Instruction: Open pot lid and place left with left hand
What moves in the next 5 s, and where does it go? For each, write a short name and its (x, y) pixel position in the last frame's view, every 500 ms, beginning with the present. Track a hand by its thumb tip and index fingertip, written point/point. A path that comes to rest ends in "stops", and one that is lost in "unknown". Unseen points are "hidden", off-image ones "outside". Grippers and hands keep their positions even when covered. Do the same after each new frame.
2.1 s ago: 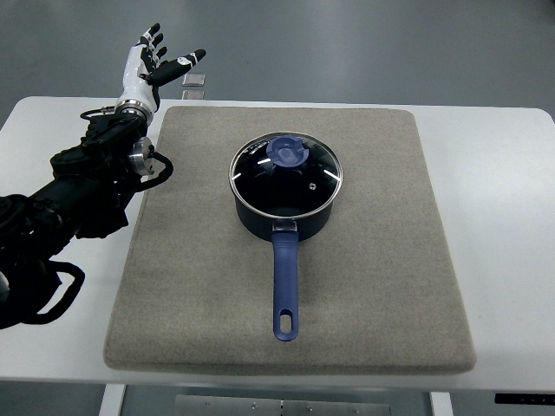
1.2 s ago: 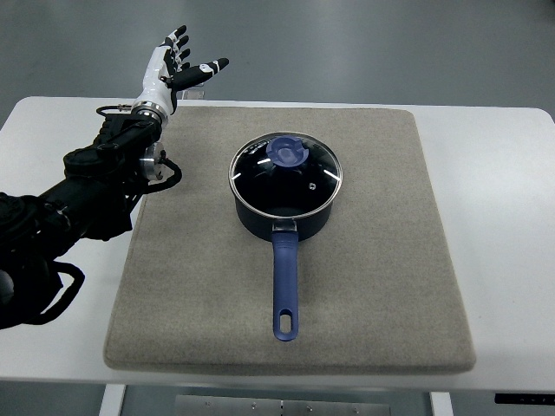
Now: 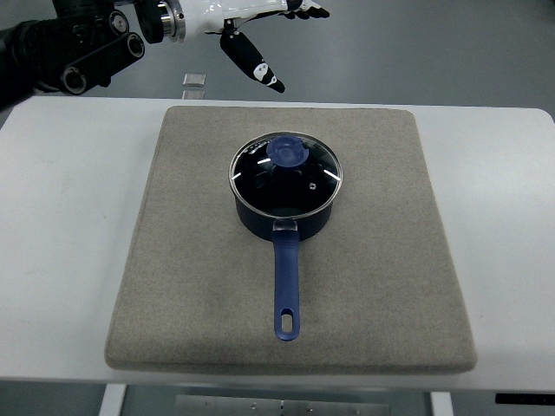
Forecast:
white and black robot hand: (283, 90)/(328, 15) (267, 125)/(324, 62) (249, 148)/(325, 109) (249, 157)/(326, 130) (257, 166)/(333, 147) (251, 172)/(326, 157) (248, 172)/(322, 159) (250, 170)/(321, 159) (251, 168)/(320, 159) (255, 167)/(316, 159) (261, 167)/(310, 159)

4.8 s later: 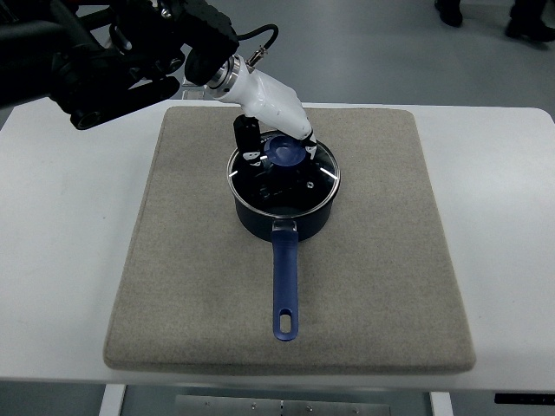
glass pot lid with blue knob: (284, 173) (280, 173) (287, 171) (288, 153) (264, 125) (197, 85) (149, 82) (137, 117) (165, 167) (180, 173) (183, 172)
white and black robot hand: (259, 167)/(311, 159) (263, 166)/(307, 159) (277, 164)/(316, 160) (277, 147)/(314, 144) (260, 123)/(289, 115) (192, 82)/(218, 69) (144, 79)/(168, 63) (132, 115)/(154, 99) (161, 165)/(183, 151) (176, 170)/(198, 158) (179, 171)/(201, 158)

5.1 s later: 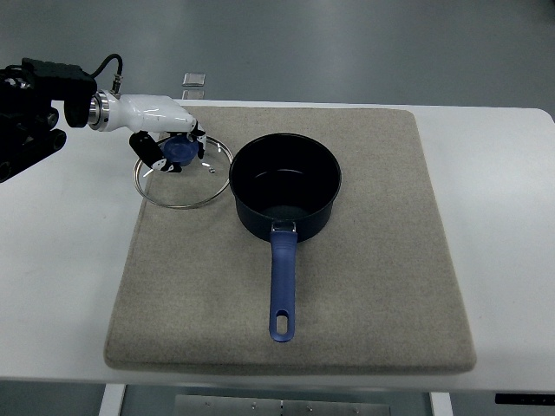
white and black robot hand: (179, 171)/(201, 158) (181, 174)/(203, 162) (181, 176)/(208, 160) (181, 178)/(213, 157) (182, 178)/(222, 151) (192, 144)/(235, 103) (202, 70)/(221, 28) (194, 11)/(164, 4) (161, 1)/(122, 0) (157, 15)/(112, 0) (152, 18)/(107, 0)

